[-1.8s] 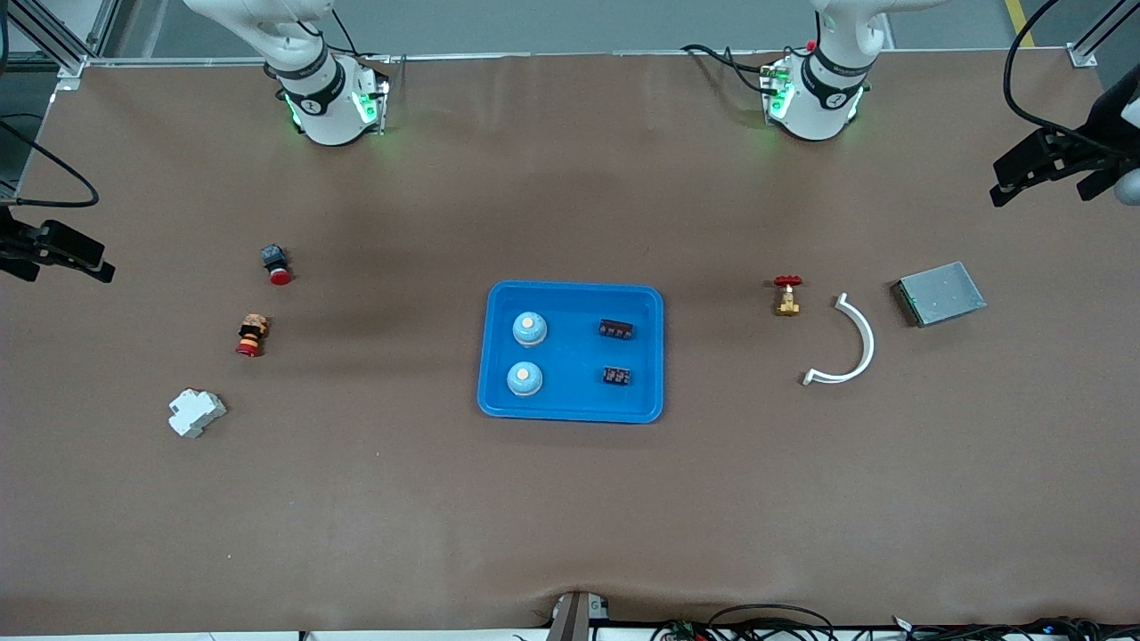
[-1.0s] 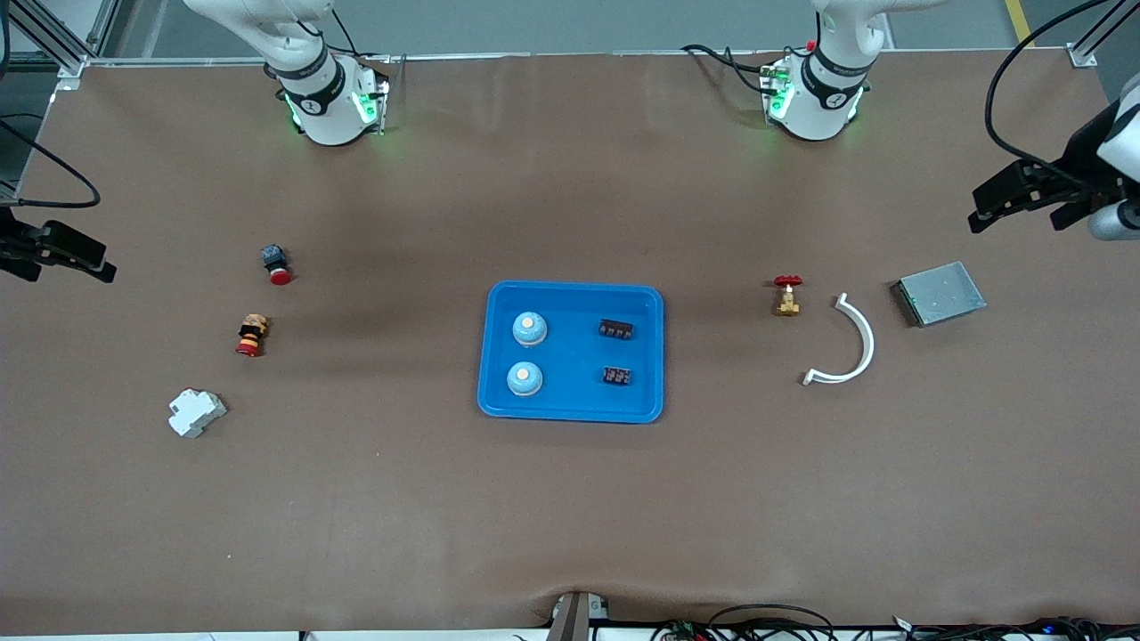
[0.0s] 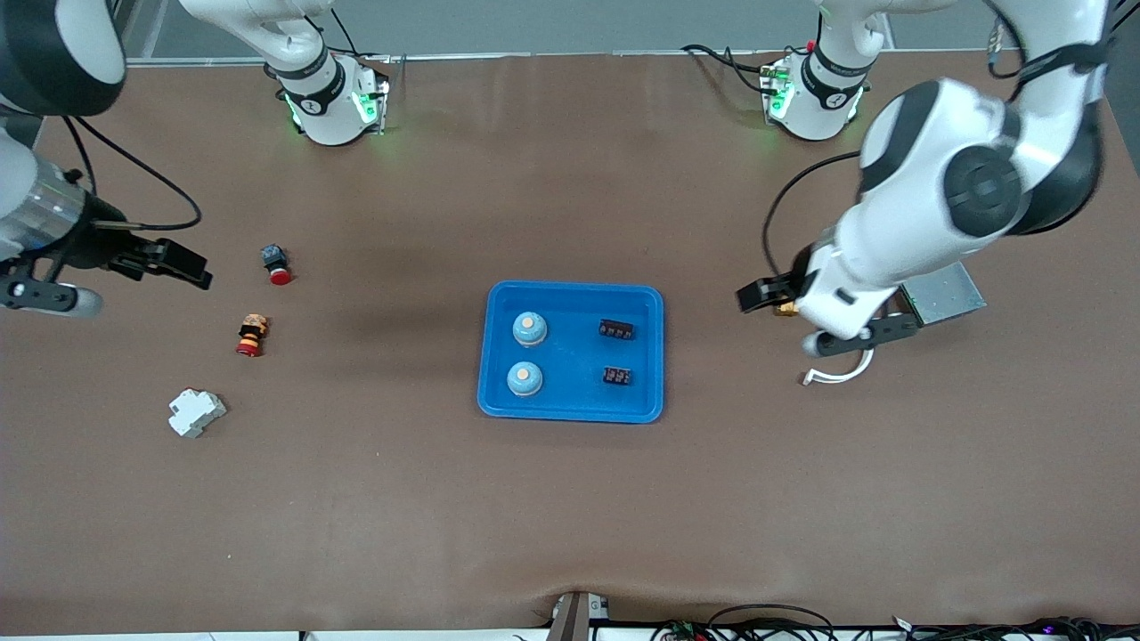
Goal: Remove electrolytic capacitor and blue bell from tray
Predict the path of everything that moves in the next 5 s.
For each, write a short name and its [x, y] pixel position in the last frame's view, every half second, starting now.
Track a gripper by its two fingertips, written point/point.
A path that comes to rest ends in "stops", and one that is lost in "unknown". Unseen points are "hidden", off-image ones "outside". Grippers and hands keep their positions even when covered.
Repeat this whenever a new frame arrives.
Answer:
light blue bell: [529, 328] [529, 328] [529, 328] [529, 328] [529, 328] [529, 328] [529, 328] [532, 330] [525, 336] [491, 335] [442, 328]
black electrolytic capacitor: [616, 329] [616, 329] [616, 329] [616, 329] [616, 329] [615, 336] [633, 355] [695, 378] [753, 388] [792, 387] [817, 382]
robot's left gripper: [747, 307]/[804, 294] [661, 333]/[704, 305] [630, 344]/[654, 313] [619, 344]/[634, 315] [615, 342]/[626, 313] [615, 334]/[620, 319] [628, 359]/[634, 342] [706, 385]/[712, 368] [743, 392]/[750, 374] [803, 388]/[811, 370] [848, 378]/[857, 361]
robot's right gripper: [145, 275]/[206, 283] [218, 284]/[275, 296] [335, 301]/[388, 317] [439, 321]/[483, 342] [493, 314]/[532, 335] [503, 315]/[542, 335] [509, 317]/[547, 338] [519, 322]/[545, 336] [522, 323]/[549, 338] [459, 326]/[491, 337] [428, 313]/[462, 320]

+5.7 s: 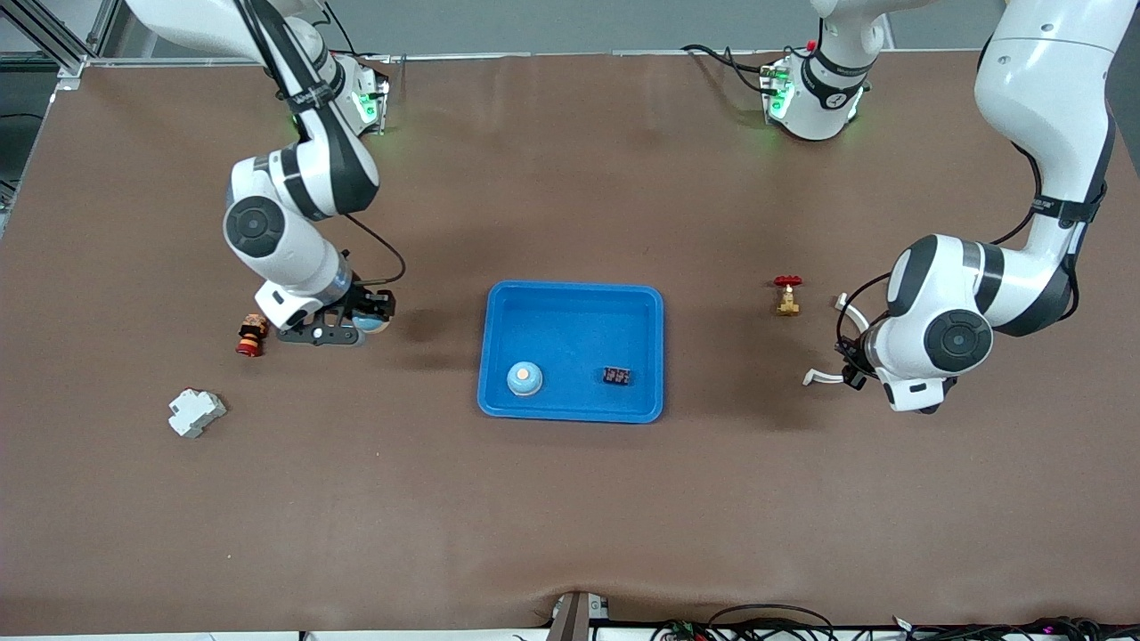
light blue bell: [369, 317] [310, 328] [294, 343] stops
black electrolytic capacitor: [853, 374] [839, 359] [832, 352] hidden hidden [828, 344] stops
black electrolytic capacitor: [616, 376] [616, 376] [616, 376] [616, 376] [616, 376] [616, 376] [616, 376] [616, 376] [621, 382] [626, 390] [652, 400]
robot's left gripper: [850, 360]/[859, 345] [836, 343]/[846, 328] [831, 348]/[841, 332] [824, 366]/[848, 327] [775, 387]/[794, 343] [692, 395]/[705, 349] [631, 401]/[640, 354] [616, 396]/[625, 351] [612, 388]/[619, 349] [615, 381]/[618, 364] [641, 405]/[645, 388]
robot's right gripper: [354, 315]/[386, 316] [294, 329]/[326, 327] [276, 344]/[307, 341] [278, 350]/[308, 347] [270, 351]/[313, 346] [284, 352]/[333, 352] [406, 336]/[455, 350] [471, 352]/[516, 372] [492, 369]/[535, 389] [501, 373]/[543, 392] [507, 373]/[545, 390]

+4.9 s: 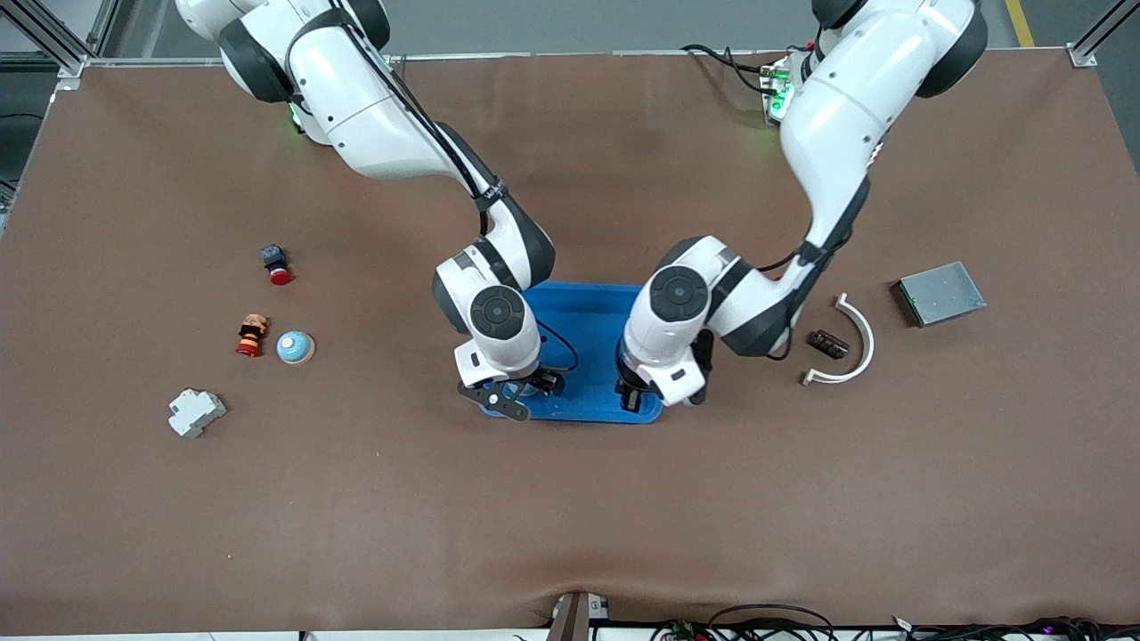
light blue bell: [524, 377] [525, 383] [517, 383] [436, 404] [357, 419] [295, 423] [266, 424] [264, 422] [270, 420] stops
black electrolytic capacitor: [631, 397] [733, 413] [816, 410] [861, 407] [886, 412] [898, 417] [899, 413] [892, 410] [885, 409] [879, 407] [877, 404]
robot's left gripper: [627, 399]/[630, 382] [725, 409]/[730, 390] [814, 395]/[822, 377] [880, 386]/[891, 371] [874, 403]/[886, 388] [898, 408]/[913, 396] [900, 406]/[917, 397] [890, 398]/[907, 390] [884, 400]/[899, 392] [875, 404]/[888, 393] [862, 415]/[898, 385]
robot's right gripper: [506, 371]/[547, 390] [512, 377]/[540, 391] [496, 366]/[526, 380] [417, 400]/[451, 407] [341, 421]/[377, 421] [268, 426]/[303, 420] [245, 432]/[279, 424] [253, 429]/[286, 421] [259, 427]/[291, 419] [260, 426]/[292, 419] [250, 428]/[297, 417]

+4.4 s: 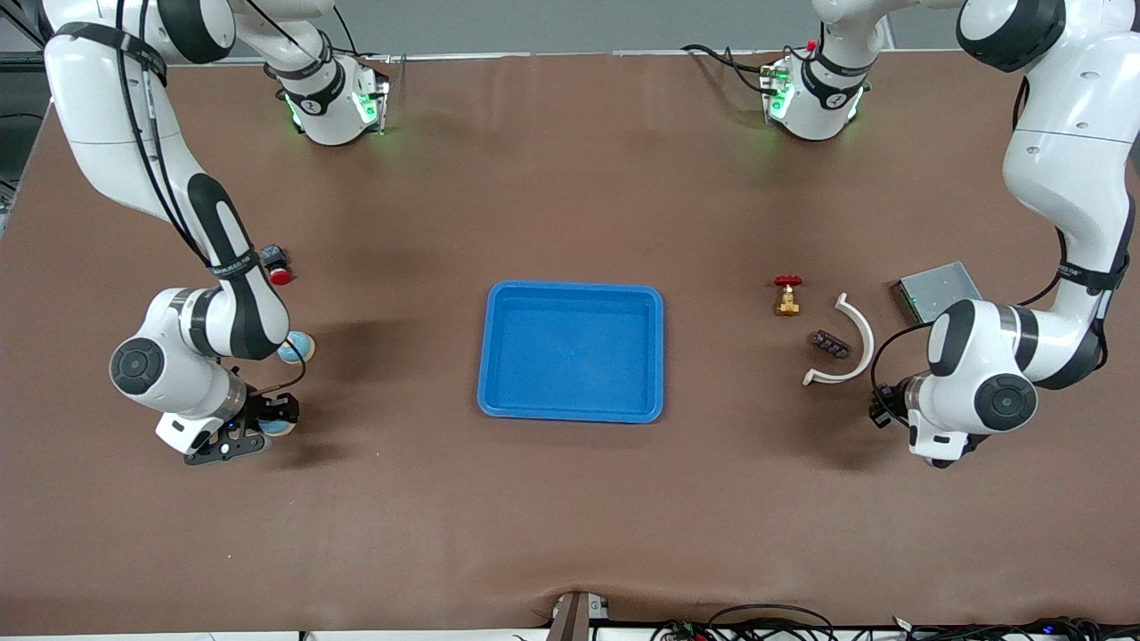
robot's left gripper: [878, 403]/[892, 393] [864, 413]/[896, 386] [874, 420]/[914, 387] [905, 406]/[952, 372] [944, 367]/[1001, 335] [975, 325]/[1039, 300] [992, 267]/[1064, 246] [991, 242]/[1064, 222] [1013, 216]/[1089, 199] stops
robot's right gripper: [260, 426]/[292, 419] [251, 427]/[296, 417] [244, 429]/[291, 417] [191, 415]/[245, 402] [132, 373]/[194, 365] [93, 339]/[160, 333] [76, 307]/[146, 305] [76, 291]/[146, 292] [73, 288]/[142, 289] [60, 280]/[131, 281] [52, 270]/[124, 271]

